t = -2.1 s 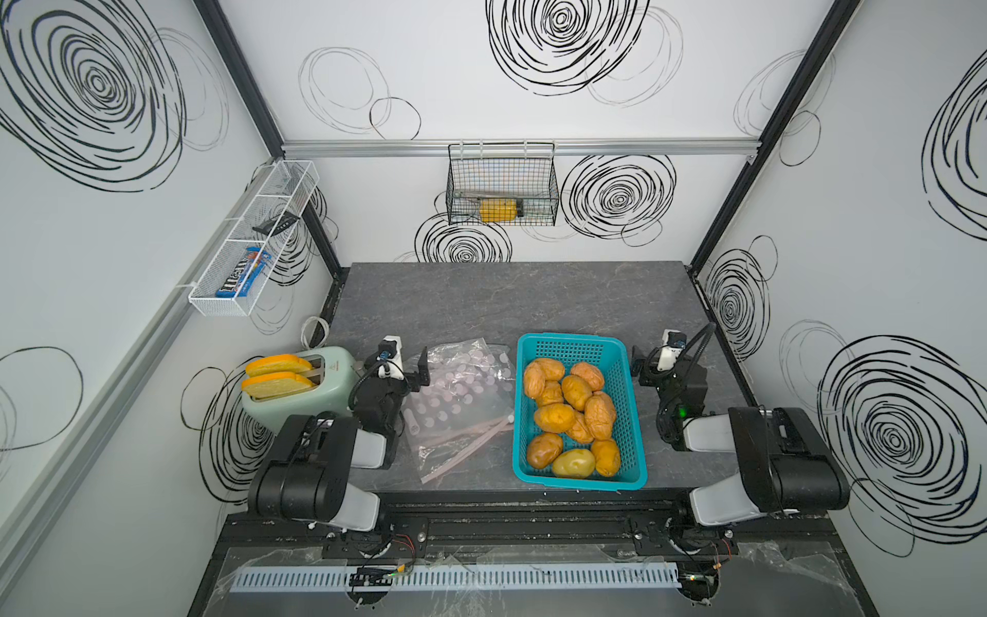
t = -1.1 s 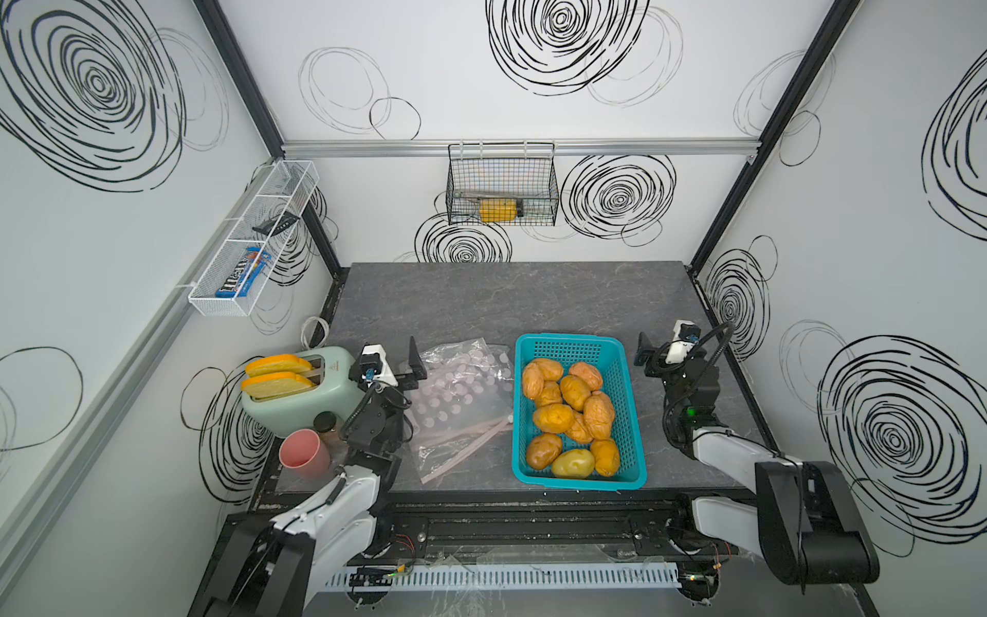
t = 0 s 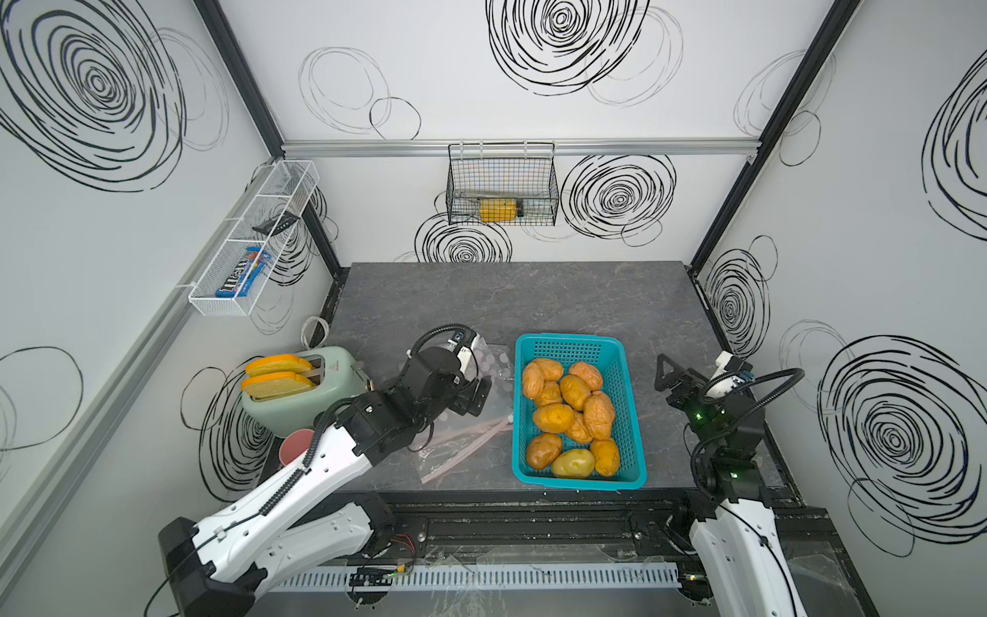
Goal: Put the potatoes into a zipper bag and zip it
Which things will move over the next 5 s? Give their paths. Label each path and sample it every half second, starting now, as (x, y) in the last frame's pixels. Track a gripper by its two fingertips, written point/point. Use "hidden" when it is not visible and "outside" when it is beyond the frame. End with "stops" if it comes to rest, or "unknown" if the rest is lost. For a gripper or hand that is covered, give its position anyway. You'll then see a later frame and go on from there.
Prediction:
teal plastic basket: (578, 410) (578, 410) (578, 410) (578, 410) (567, 407) (553, 403) (551, 405) (552, 413) (552, 415) (562, 390) (574, 359)
large tan potato: (600, 415) (600, 415) (600, 415) (600, 415) (585, 413) (567, 411) (549, 422) (546, 433) (546, 435) (556, 410) (570, 379)
yellow-orange potato: (555, 418) (555, 418) (555, 418) (555, 418) (545, 416) (531, 414) (521, 415) (523, 415) (524, 416) (534, 394) (545, 366)
small tan potato: (534, 379) (534, 379) (534, 379) (534, 379) (525, 380) (515, 381) (510, 378) (515, 376) (517, 376) (525, 357) (536, 332)
left gripper: (475, 379)/(489, 381) (503, 419)/(508, 438) (512, 437)/(515, 453) (512, 430)/(516, 444) (513, 432)/(517, 444) (513, 435)/(517, 445) (510, 434)/(513, 443) (506, 429)/(510, 438) (503, 406)/(508, 417) (499, 402)/(504, 414) (494, 402)/(500, 417)
right gripper: (660, 356)/(692, 370) (663, 356)/(694, 371) (663, 356)/(694, 372) (663, 356)/(694, 372) (663, 356)/(694, 372) (663, 356)/(694, 372) (663, 356)/(694, 372) (663, 356)/(694, 372) (621, 391)/(622, 375) (614, 377)/(610, 360) (618, 350)/(617, 340)

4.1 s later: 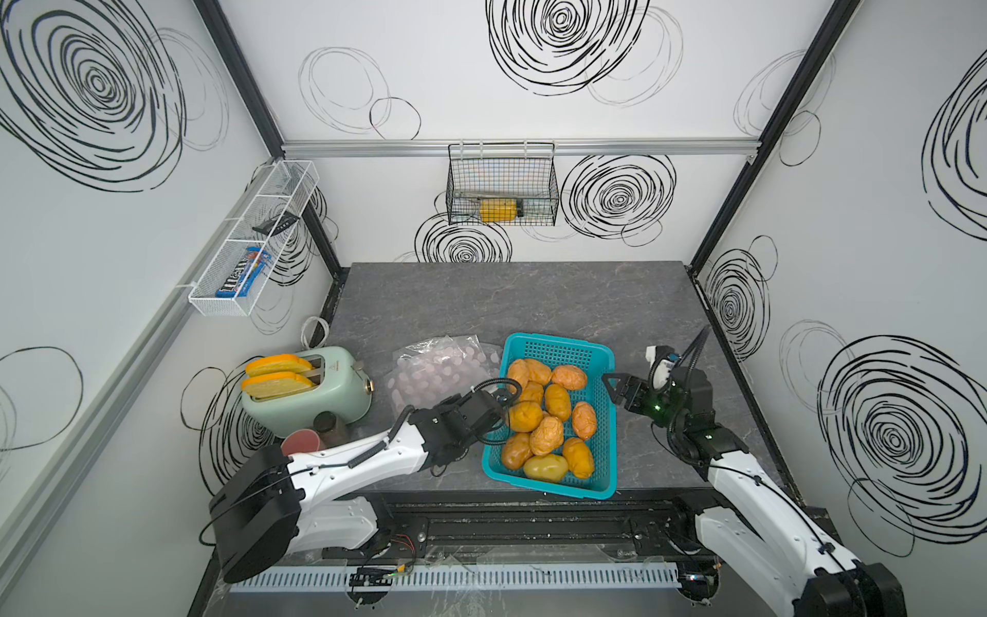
teal plastic basket: (552, 415) (564, 384) (577, 353) stops
clear dotted zipper bag: (444, 393) (446, 392) (447, 390) (447, 389) (457, 363) (462, 373) stops
large tan potato: (546, 435) (559, 404) (572, 373) (571, 372) (571, 372) (571, 372) hidden hidden hidden hidden hidden
yellow-orange potato: (524, 416) (536, 389) (547, 361) (546, 358) (546, 358) (546, 358) hidden hidden hidden hidden hidden
small tan potato: (517, 376) (527, 352) (538, 327) stops
left gripper: (503, 401)/(507, 412) (498, 402)/(504, 415) (493, 403)/(500, 418) (492, 400)/(497, 413) (476, 382)/(481, 386) (475, 378)/(478, 383) stops
right gripper: (611, 400)/(605, 376) (615, 372)/(611, 356) (618, 344)/(618, 336) (615, 342)/(614, 329) (557, 392)/(543, 366) (505, 410)/(488, 387) (496, 394)/(484, 376) (494, 390)/(484, 376) stops

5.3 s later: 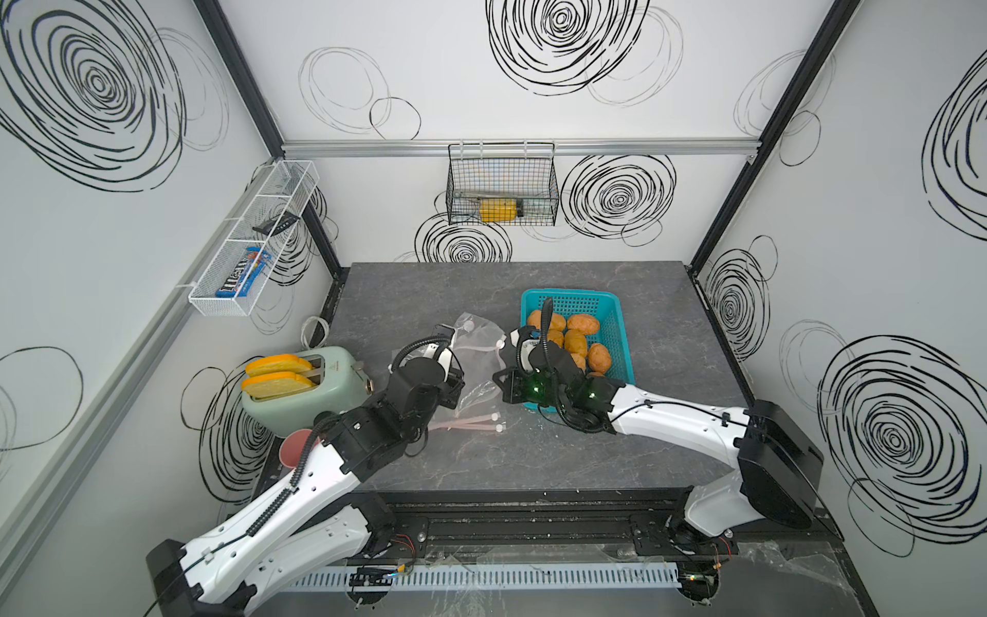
large tan potato: hidden hidden (571, 372) (571, 372) (571, 372) (561, 365) (546, 355) (531, 344) (518, 349) (516, 353) (512, 357)
left gripper: (458, 379)/(461, 384) (464, 378)/(467, 383) (466, 378)/(469, 383) (467, 379)/(470, 383) (468, 379)/(471, 384) (477, 374)/(479, 378) (490, 364)/(492, 369) (503, 355)/(504, 359) (496, 358)/(498, 363) stops
right gripper: (498, 386)/(493, 376) (490, 393)/(477, 375) (568, 366)/(557, 341) (568, 373)/(561, 350) (569, 381)/(564, 359) (563, 381)/(557, 359) (553, 376)/(542, 352) (543, 370)/(527, 346) (529, 375)/(513, 351) (522, 376)/(509, 353) (515, 379)/(501, 358)

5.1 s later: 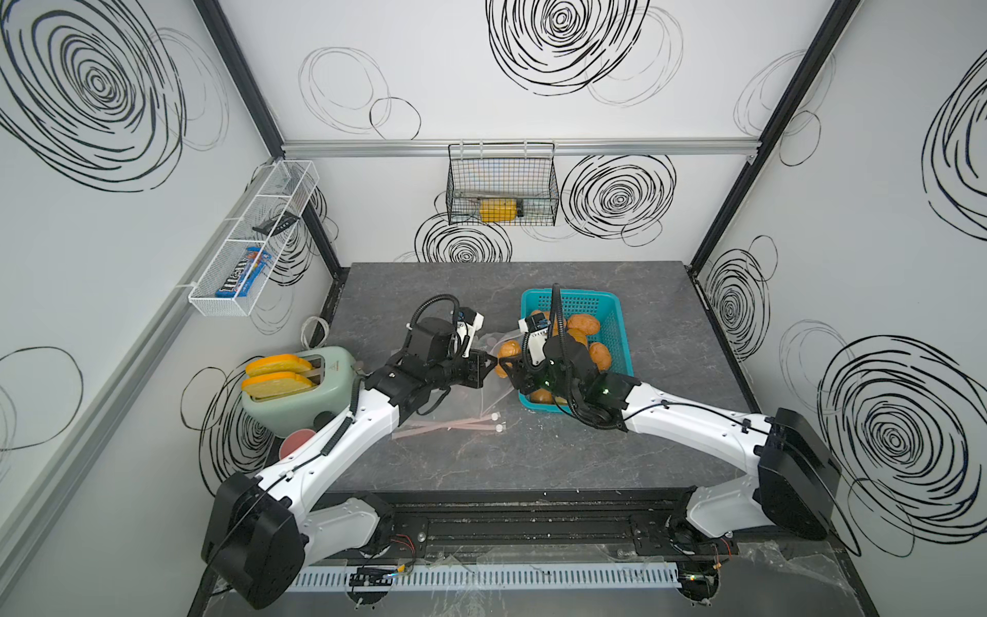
clear dotted zipper bag: (480, 372) (480, 373) (478, 370) (447, 338) (470, 372) (477, 383) (467, 380) stops
large tan potato: (510, 358) (500, 373) (489, 373) (446, 341) hidden hidden hidden hidden hidden hidden hidden
yellow-orange potato: hidden hidden hidden (546, 362) (546, 362) (546, 362) (546, 362) (545, 364) (546, 364) (547, 359) (520, 375)
left gripper: (495, 359)/(497, 364) (493, 359)/(495, 364) (490, 356)/(492, 361) (436, 342)/(440, 347) (480, 359)/(481, 364) (496, 372)/(497, 376) (482, 368)/(484, 373) stops
right gripper: (514, 379)/(500, 359) (512, 384)/(498, 361) (531, 381)/(517, 353) (552, 387)/(537, 359) (560, 389)/(547, 364) (563, 386)/(556, 367) (554, 376)/(543, 359) (551, 372)/(540, 357) (553, 374)/(544, 359) (560, 382)/(547, 360) (537, 400)/(522, 380)

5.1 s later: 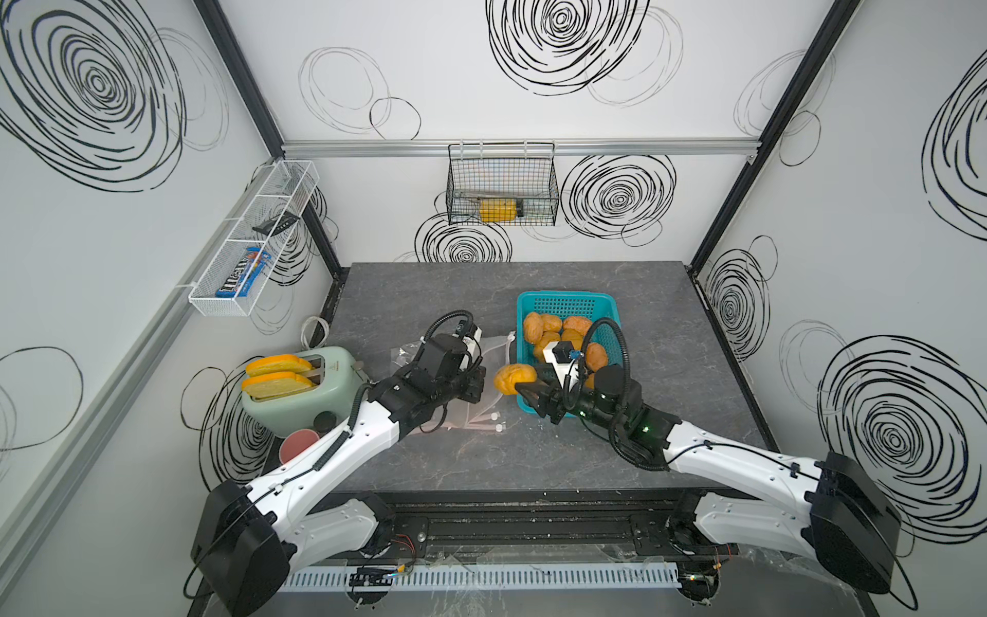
yellow-orange potato: (515, 378) (508, 377) (502, 376) (496, 376) (495, 385) (493, 393) (491, 400) stops
right gripper: (532, 404)/(517, 384) (522, 400)/(507, 379) (511, 395)/(497, 373) (507, 391)/(493, 368) (526, 387)/(514, 362) (546, 384)/(534, 357) (559, 378)/(549, 350) (547, 361)/(541, 336) (526, 336)/(521, 318) stops

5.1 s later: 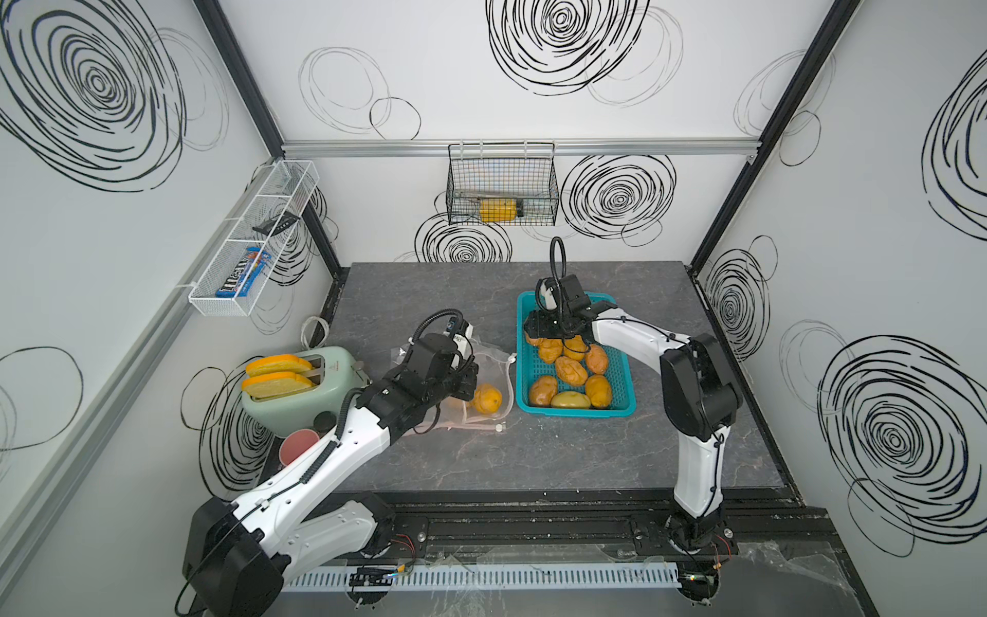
small tan potato: (534, 330) (534, 332) (538, 332) (548, 343) (517, 372) (497, 376) (489, 371) (483, 372) stops
right gripper: (529, 336)/(526, 321) (529, 338)/(526, 322) (535, 339)/(532, 322) (550, 360)/(539, 342) (528, 395)/(511, 378) (508, 399)/(491, 381) (494, 391)/(481, 371) (499, 387)/(487, 364) (514, 397)/(500, 374) (516, 420)/(499, 400) (517, 426)/(501, 406)

